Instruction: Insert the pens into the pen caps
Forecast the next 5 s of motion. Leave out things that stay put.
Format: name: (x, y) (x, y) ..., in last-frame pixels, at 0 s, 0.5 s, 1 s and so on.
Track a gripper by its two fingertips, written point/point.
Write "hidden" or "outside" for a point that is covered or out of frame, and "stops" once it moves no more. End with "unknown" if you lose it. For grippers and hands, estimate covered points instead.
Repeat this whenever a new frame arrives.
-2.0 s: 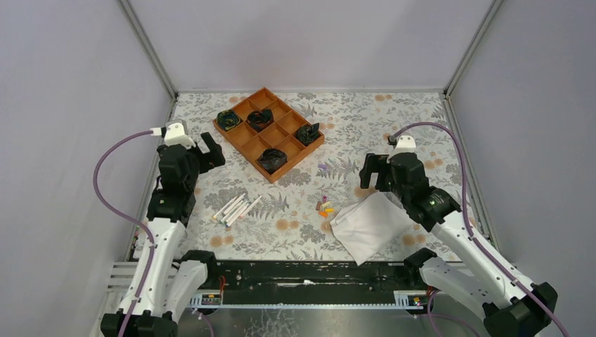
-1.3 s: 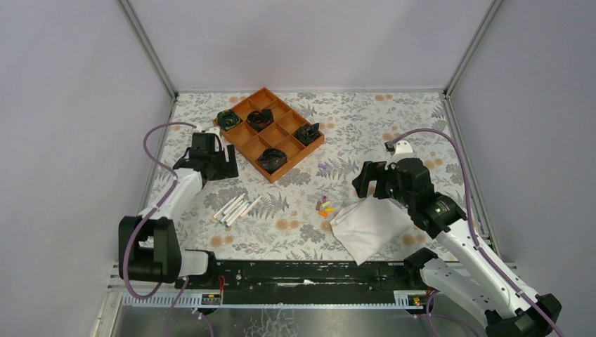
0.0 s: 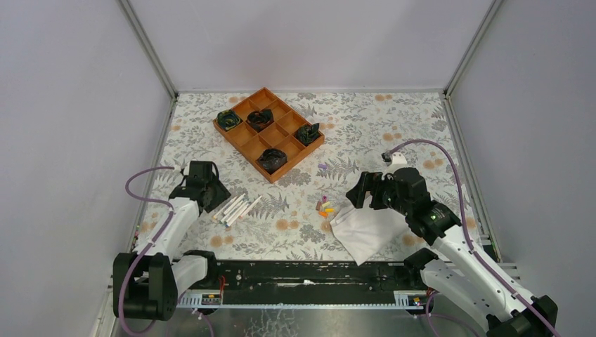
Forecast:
white pen with orange tip: (224, 208) (224, 208) (224, 208) (224, 209) (224, 209) (224, 210) (222, 210) (223, 209) (234, 204) (276, 187) (304, 203)
robot's left gripper: (218, 201)/(227, 195) (221, 205)/(229, 198) (221, 206)/(229, 200) (220, 207)/(229, 201) (219, 206)/(229, 200) (219, 206)/(229, 200) (219, 205)/(224, 202) (222, 204)/(225, 202) (223, 194)/(224, 194) (283, 184)/(284, 184) (308, 198)/(309, 199)
robot's right gripper: (347, 194)/(370, 192) (347, 193)/(369, 191) (347, 194)/(369, 193) (347, 195)/(369, 194) (347, 196)/(369, 196) (348, 196)/(369, 196) (348, 197)/(369, 197) (347, 195)/(368, 195) (347, 196)/(368, 197) (334, 194)/(352, 195) (320, 186)/(331, 188)

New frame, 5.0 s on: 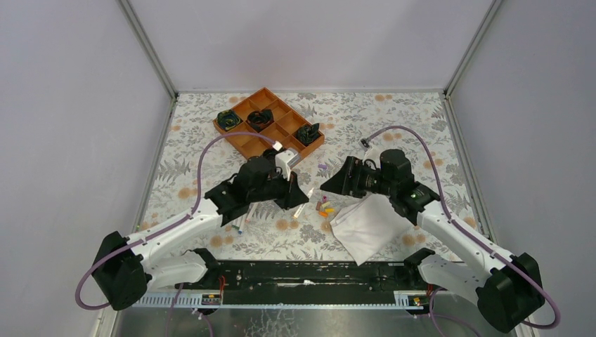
white pen with orange tip: (304, 203) (305, 209) (306, 209) (306, 209) (306, 204) (287, 182) (259, 154) (249, 148) (246, 148) (247, 149) (251, 151)
robot's left gripper: (307, 197)/(308, 198) (311, 202)/(312, 203) (312, 204)/(313, 204) (309, 202)/(314, 206) (311, 203)/(312, 205) (301, 189)/(302, 190) (258, 152)/(260, 152) (249, 151)/(251, 152) stops
robot's right gripper: (321, 186)/(332, 188) (313, 190)/(320, 191) (313, 193)/(316, 193) (315, 193)/(315, 193) (315, 186)/(315, 186) (319, 188)/(329, 187) (322, 209)/(330, 208) (314, 205)/(323, 203) (316, 203)/(321, 202) stops

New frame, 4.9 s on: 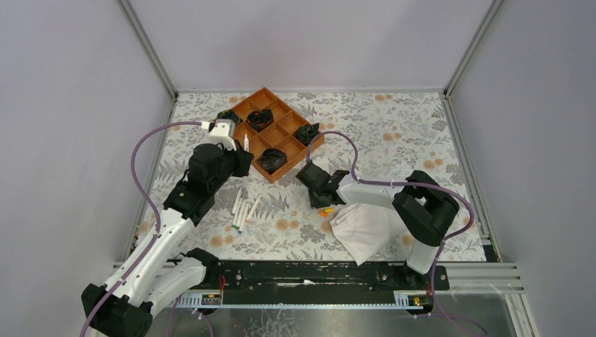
white pen with orange tip: (247, 149) (269, 161) (280, 171) (286, 178) (286, 178) (286, 178) (285, 179) (286, 179) (285, 173) stops
pale pink pen cap: hidden hidden hidden (299, 144) (294, 149) (292, 151) (291, 153) stops
robot's left gripper: (250, 153)/(251, 153) (275, 163)/(276, 163) (288, 173)/(289, 174) (295, 181)/(295, 182) (295, 181)/(295, 182) (294, 179)/(295, 180) (294, 180)/(295, 181) (295, 179)/(295, 180) (294, 172)/(295, 173) stops
robot's right gripper: (317, 203)/(317, 203) (310, 180)/(310, 180) (306, 150)/(306, 150) (300, 146)/(300, 146) (295, 150)/(295, 150) (294, 152)/(294, 152) (292, 154)/(292, 154) (292, 155)/(292, 155) (292, 166)/(292, 166) (296, 168)/(305, 164) (303, 161)/(323, 150)

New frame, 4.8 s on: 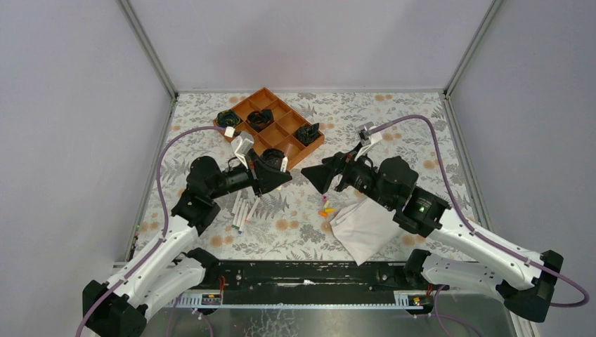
white pen with orange tip: (283, 172) (281, 174) (280, 174) (280, 174) (280, 174) (280, 175) (280, 176) (281, 185) (282, 195) (281, 201) (279, 203)
pale pink pen cap: (288, 151) (286, 153) (285, 155) (284, 157) (284, 158) (284, 159) (284, 159) (285, 168) (285, 180) (283, 189) (282, 191)
robot's left gripper: (291, 173)/(292, 174) (289, 176)/(290, 177) (289, 177)/(290, 178) (289, 177)/(290, 178) (289, 177)/(290, 178) (289, 177)/(290, 178) (289, 177)/(290, 178) (293, 187)/(293, 188) (294, 196)/(293, 197) (290, 205)/(290, 207) (290, 206)/(289, 208)
robot's right gripper: (303, 168)/(322, 159) (294, 145)/(315, 136) (286, 144)/(301, 138) (281, 147)/(288, 144) (281, 148)/(285, 146) (280, 149)/(284, 147) (280, 152)/(282, 151) (280, 164)/(280, 163) (279, 175)/(279, 172) (278, 186)/(277, 183) (278, 188)/(277, 184)

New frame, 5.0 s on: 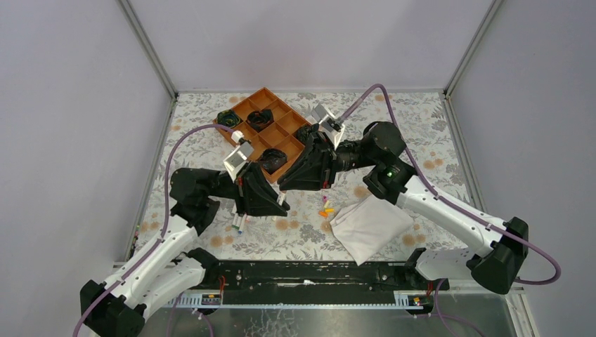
white pen with orange tip: (279, 203) (278, 203) (277, 203) (272, 182) (283, 193) (294, 196) stops
pale pink pen cap: (282, 191) (281, 191) (279, 191) (274, 164) (289, 178) (300, 184) hidden (301, 184) stops
robot's left gripper: (290, 206)/(289, 208) (290, 206)/(289, 208) (288, 206)/(287, 207) (284, 179)/(284, 180) (287, 200)/(288, 201) (294, 197)/(295, 198) (288, 192)/(298, 196) (255, 197)/(266, 196) (251, 202)/(258, 201) stops
robot's right gripper: (278, 188)/(277, 184) (276, 188)/(275, 185) (272, 189)/(271, 186) (281, 199)/(291, 182) (323, 187)/(345, 177) (333, 194)/(356, 190) stops

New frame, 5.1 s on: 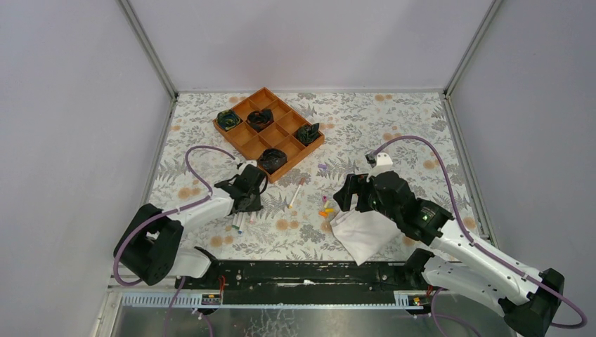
white pen with red tip: (254, 209) (273, 206) (292, 204) (298, 209) (303, 214) (304, 215) (304, 216) (281, 188) (257, 159) (252, 158) (249, 158)
robot's left gripper: (253, 205)/(256, 205) (262, 205)/(264, 205) (295, 199)/(296, 200) (305, 207)/(305, 208) (307, 209)/(308, 210) (307, 211)/(310, 214) (310, 213)/(311, 214) (292, 185)/(293, 186) (257, 159)/(258, 159) (252, 159)/(253, 159) (250, 159)/(251, 159)
robot's right gripper: (335, 195)/(357, 192) (335, 195)/(357, 192) (317, 200)/(336, 196) (306, 198)/(320, 195) (307, 199)/(308, 199) (308, 200)/(308, 200) (308, 200)/(308, 200) (315, 192)/(330, 188) (323, 191)/(340, 186) (316, 165)/(327, 160) (315, 165)/(325, 160)

